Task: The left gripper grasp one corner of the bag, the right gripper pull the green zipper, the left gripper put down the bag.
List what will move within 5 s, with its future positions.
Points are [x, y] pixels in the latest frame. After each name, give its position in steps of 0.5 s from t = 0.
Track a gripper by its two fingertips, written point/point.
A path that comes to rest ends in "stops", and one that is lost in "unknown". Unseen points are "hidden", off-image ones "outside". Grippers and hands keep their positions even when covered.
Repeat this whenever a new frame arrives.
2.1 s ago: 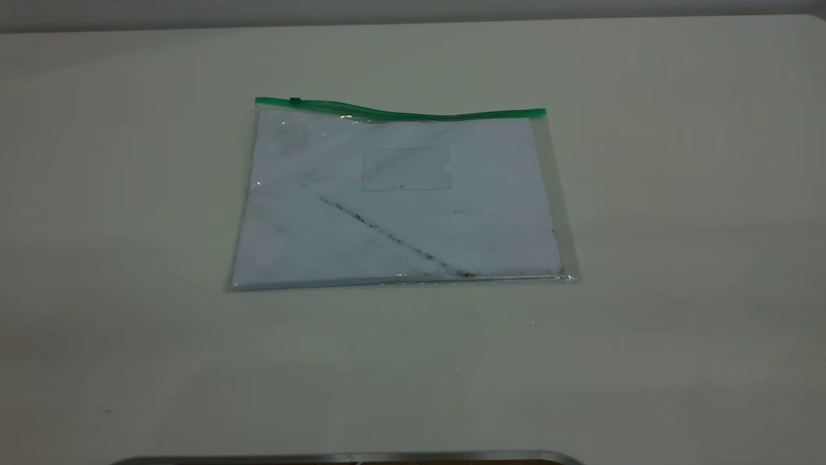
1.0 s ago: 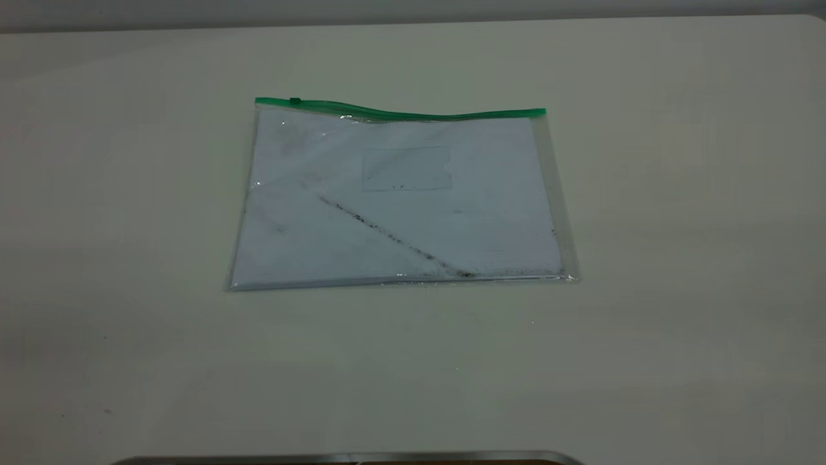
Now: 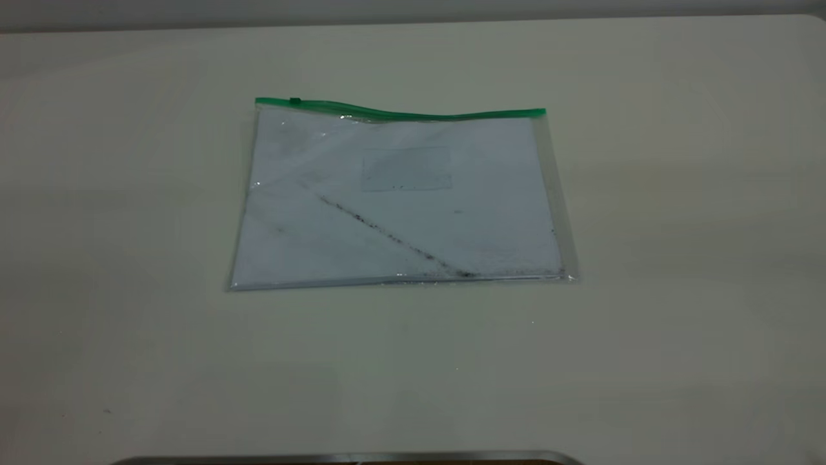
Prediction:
clear document bag with green zipper: [401, 196] [401, 196] [401, 196] [401, 196] [401, 197] [402, 201] [403, 204] [413, 240] [432, 268] [438, 273] [438, 273]
robot's left gripper: outside outside [91, 66]/[141, 63] [191, 111]/[226, 107] [259, 131]/[285, 119] [295, 133]/[309, 128] [311, 116]/[313, 117] [340, 138]/[340, 140] [369, 149]/[369, 151] stops
robot's right gripper: outside outside [549, 18]/[587, 16] [458, 25]/[493, 21] [456, 18]/[493, 17] [454, 16]/[490, 18] [407, 35]/[428, 33] [389, 69]/[402, 71] [368, 101]/[382, 104] [368, 111]/[383, 116] [371, 112]/[382, 117]

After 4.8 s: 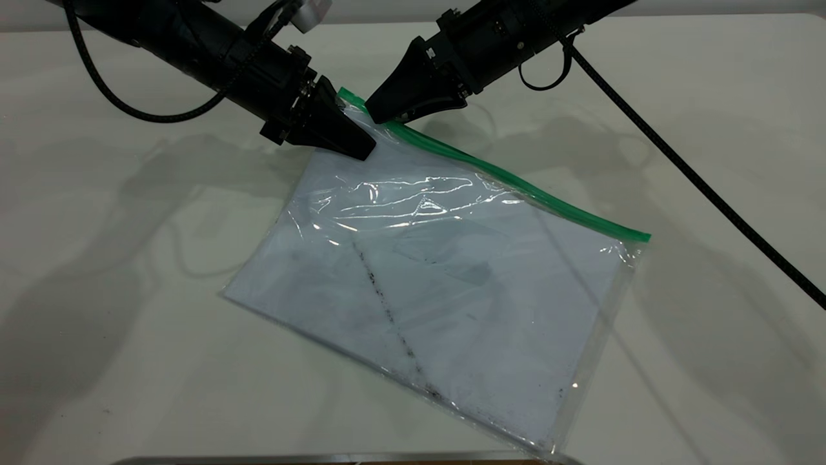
clear document bag with green zipper: [438, 273] [438, 273] [438, 273] [438, 273] [439, 273] [393, 244] [357, 216] [328, 194] [317, 187] [317, 186] [321, 180]
robot's left gripper: [374, 151]/[373, 153] [374, 151]/[373, 153] [373, 150]/[373, 152] [373, 150]/[373, 152] [375, 146]/[375, 149] [352, 116]/[352, 118] [313, 64]/[313, 65] [292, 51]/[292, 52] [287, 40]/[287, 41] stops
robot's right gripper: [369, 112]/[383, 117] [372, 112]/[381, 116] [370, 112]/[378, 116] [375, 119]/[381, 121] [379, 121]/[380, 121] [396, 122]/[398, 122] [422, 143]/[424, 143] [457, 179]/[458, 178] [486, 202]/[487, 201] [505, 213]/[507, 212] [517, 213]/[519, 211]

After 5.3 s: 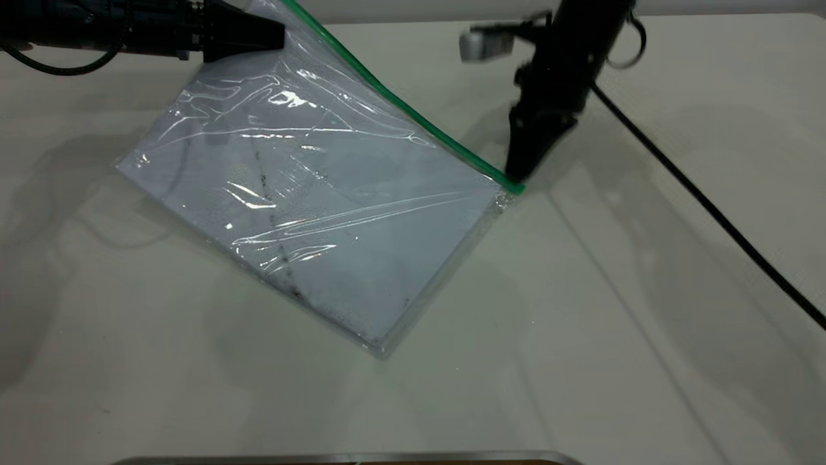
clear document bag with green zipper: [323, 174] [368, 214] [408, 252] stops
robot's left gripper: [284, 37]/[285, 38] [349, 96]/[351, 97] [322, 57]/[339, 54] outside outside outside outside outside outside outside outside
robot's right gripper: [513, 179]/[516, 177] [458, 16]/[474, 12] outside outside outside outside outside outside outside outside outside

